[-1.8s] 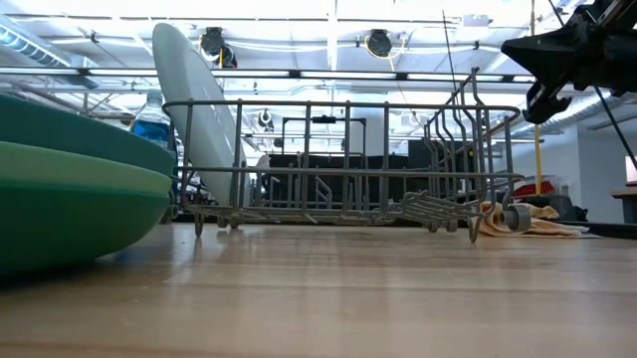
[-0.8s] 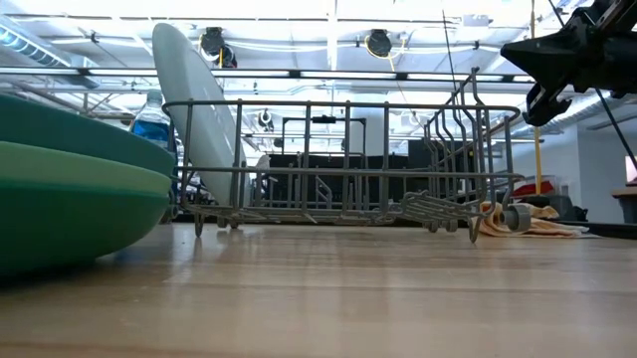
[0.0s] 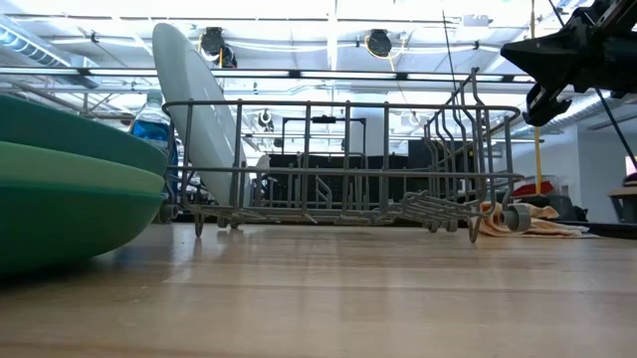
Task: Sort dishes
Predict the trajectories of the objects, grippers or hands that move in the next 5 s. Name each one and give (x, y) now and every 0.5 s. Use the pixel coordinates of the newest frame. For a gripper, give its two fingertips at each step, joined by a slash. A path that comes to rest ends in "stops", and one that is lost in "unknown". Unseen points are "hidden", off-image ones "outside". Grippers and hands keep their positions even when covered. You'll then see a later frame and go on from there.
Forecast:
blue plate: hidden (70, 154) (65, 151) (65, 150) (65, 150) (61, 142) (58, 135) (58, 133) (58, 133) (59, 137) (64, 146)

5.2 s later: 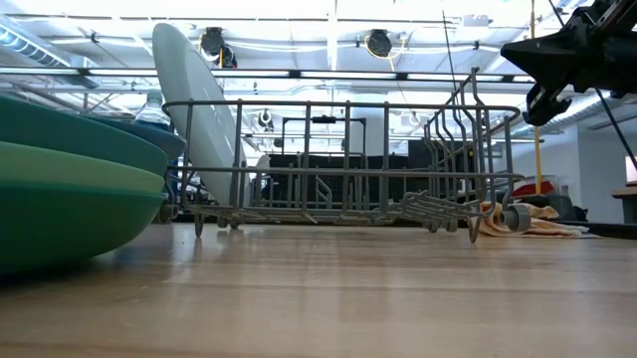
blue plate: (67, 150) (68, 157) (66, 152) (62, 151) (72, 128) (83, 104) (119, 80) (130, 76) (110, 78) (107, 74) (101, 71)
teal plate: (38, 150) (38, 150) (40, 168) stops
grey wire dish rack: (343, 165) (343, 165) (343, 165) (343, 165) (350, 167) (356, 169) (362, 170) stops
off-white plate: (200, 116) (200, 116) (200, 116) (200, 116) (210, 119) (220, 122) (229, 124) stops
robot's right gripper: (501, 49)/(500, 50) (501, 49)/(500, 50) (501, 49)/(500, 50) (501, 49)/(500, 50) (501, 49)/(500, 50) (501, 48)/(500, 50) (501, 49)/(500, 50) (501, 49)/(500, 50) (504, 44)/(503, 46) outside outside

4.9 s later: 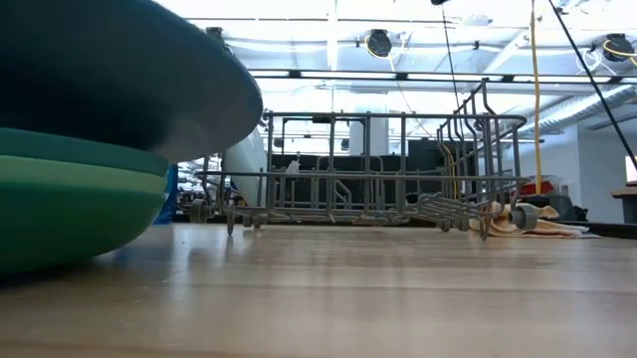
blue plate: (105, 72) (93, 69) (93, 67) (98, 64) (100, 59) (102, 54) (110, 42) (110, 28) (117, 13) (133, 13) (178, 9)
teal plate: (40, 167) (40, 167) (40, 167) (41, 167) (43, 167) (47, 167) (63, 158) (70, 154) stops
light green plate: (38, 192) (38, 192) (38, 192) (39, 192) (41, 192) (45, 192) (61, 188) (68, 185) stops
dark green plate: (36, 224) (36, 224) (36, 224) (37, 224) (40, 223) (44, 223) (60, 224) (67, 225) stops
robot's right gripper: outside outside (155, 20)/(138, 14) (123, 51)/(115, 35) (105, 11)/(104, 10) outside outside outside outside outside outside

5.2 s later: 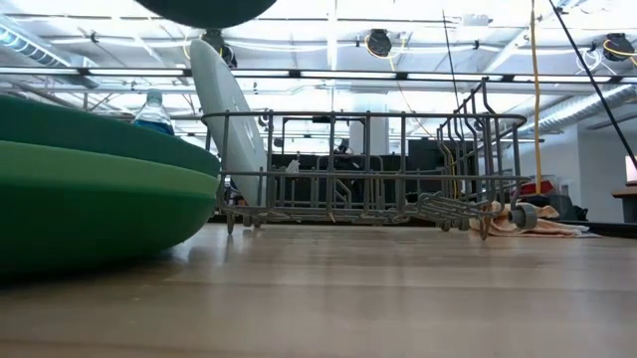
blue plate: (204, 5) hidden hidden hidden (425, 11) (338, 22) (308, 55) (283, 85) (279, 102) (279, 113) (279, 122)
robot's left gripper: outside outside outside outside outside outside outside outside (289, 8)/(289, 8) (287, 29)/(288, 29) (281, 40)/(290, 30)

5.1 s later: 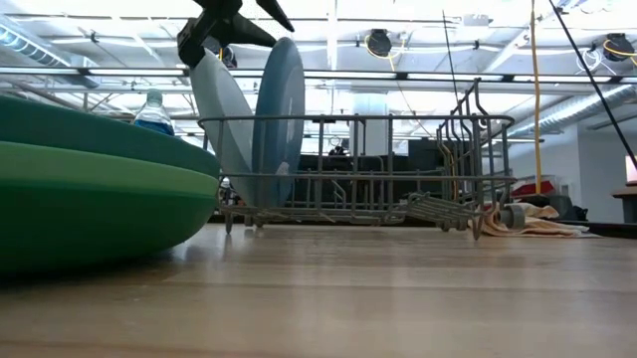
blue plate: (279, 123) (280, 123) (280, 123) (280, 123) (272, 125) (248, 130) stops
teal plate: (72, 153) (72, 153) (72, 153) (72, 153) (72, 153) (72, 153) (72, 153) (72, 153) (72, 153) (84, 126) (105, 81)
light green plate: (70, 185) (70, 185) (70, 185) (70, 185) (70, 185) (70, 185) (70, 185) (70, 185) (70, 185) (78, 159) (92, 116)
robot's left gripper: (280, 41)/(292, 27) (283, 1)/outside outside outside (300, 47)/(300, 47) (255, 36)/(255, 36) outside outside outside outside outside

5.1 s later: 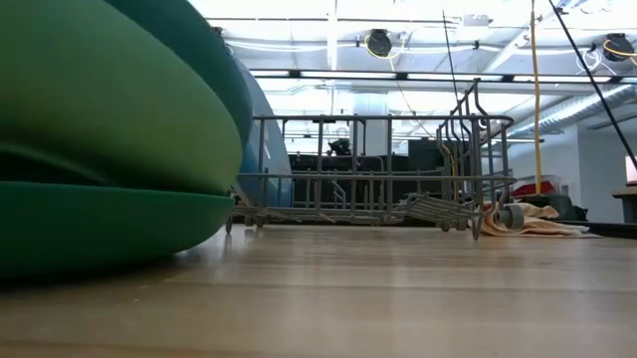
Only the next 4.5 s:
teal plate: (110, 72) (95, 75) (189, 5) hidden hidden (385, 8) (332, 52) (323, 73) (313, 95) (307, 107)
light green plate: (95, 107) (80, 194) stops
robot's left gripper: outside outside outside outside outside outside outside (327, 17)/(327, 17) (321, 37)/(322, 36) (312, 55)/(320, 42)

